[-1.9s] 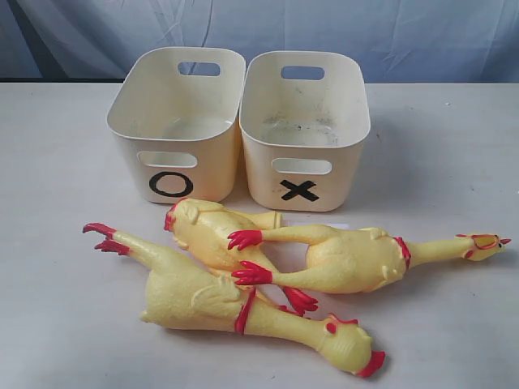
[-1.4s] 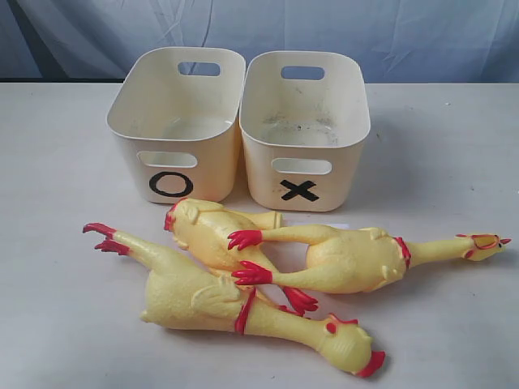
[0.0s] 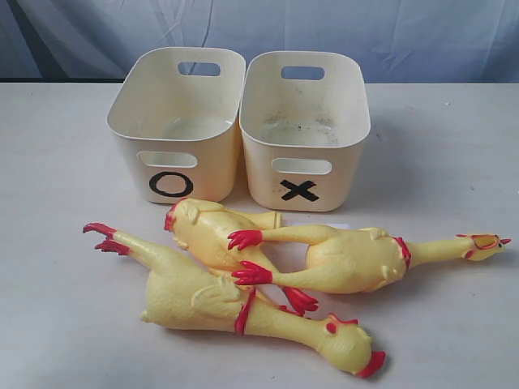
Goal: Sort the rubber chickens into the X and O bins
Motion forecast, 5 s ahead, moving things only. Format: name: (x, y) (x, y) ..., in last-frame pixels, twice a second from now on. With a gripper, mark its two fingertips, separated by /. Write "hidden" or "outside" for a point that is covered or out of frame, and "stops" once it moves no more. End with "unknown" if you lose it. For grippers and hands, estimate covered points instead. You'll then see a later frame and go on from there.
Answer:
yellow rubber chicken: (358, 258) (358, 258) (358, 258) (358, 258) (359, 256) (362, 251) (362, 246) (365, 244) (371, 218) (338, 148) (259, 86)
robot's right gripper: outside outside (447, 202)/(448, 200) (435, 272)/(454, 224) (438, 298)/(435, 257) (433, 280)/(431, 267) (412, 303)/(417, 250) (392, 281)/(397, 253) (414, 279)/(420, 252) (360, 146)/(378, 120) (248, 30)/(271, 29)

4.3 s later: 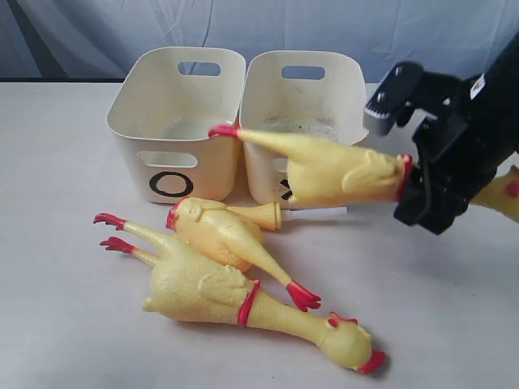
yellow rubber chicken: (369, 173) (291, 111) (212, 49) (159, 77) (105, 105) (103, 111) (107, 111) stops
yellow rubber chicken: (230, 297) (230, 297) (230, 297) (230, 297) (230, 297) (230, 297) (230, 297) (230, 297) (229, 300) (218, 294) (138, 162)
cream bin marked O: (178, 125) (178, 125) (178, 125) (169, 122) (159, 120) (158, 122) stops
robot's right gripper: (400, 218)/(410, 190) (282, 54)/(307, 46) (138, 24)/(162, 10) outside outside (102, 6)/outside (236, 228)/(260, 203) (199, 275)/(216, 223) (175, 339)/(198, 276) (216, 376)/(224, 321) (48, 201)/(77, 138)

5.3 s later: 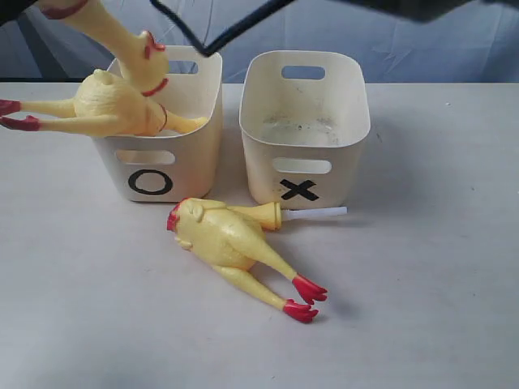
yellow rubber chicken: (73, 12) (138, 55) (150, 58) stops
headless rubber chicken body: (234, 248) (234, 248) (234, 248) (234, 248) (241, 239) (236, 255) (185, 212) (239, 42) (253, 39) (280, 83) (295, 109)
robot's right gripper: outside (104, 27)/(160, 1) (56, 31)/outside (190, 201)/(218, 156) (207, 253)/(230, 212) (214, 271)/(229, 242) (142, 216)/(162, 181) (193, 23)/outside (221, 13)/outside (249, 21)/outside (207, 150)/(216, 108)

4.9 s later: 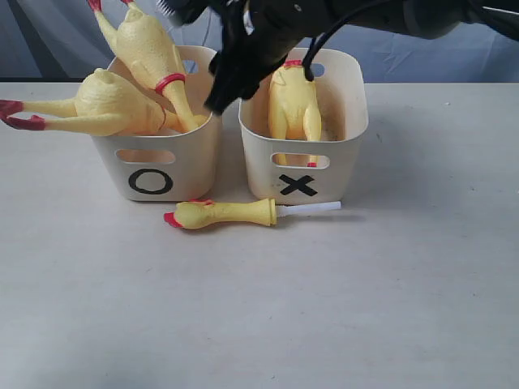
rubber chicken head with white tube: (242, 213) (242, 213) (257, 222) (286, 240) (227, 111) (212, 59) (242, 83) (273, 106) (281, 112) stops
robot's right gripper: (225, 89)/(248, 52) (230, 227)/(228, 192) (220, 244)/(217, 205) (256, 242)/(255, 233) (203, 142)/(204, 130) outside (250, 28)/(282, 2) (247, 149)/(247, 149) (336, 339)/(336, 339) outside outside

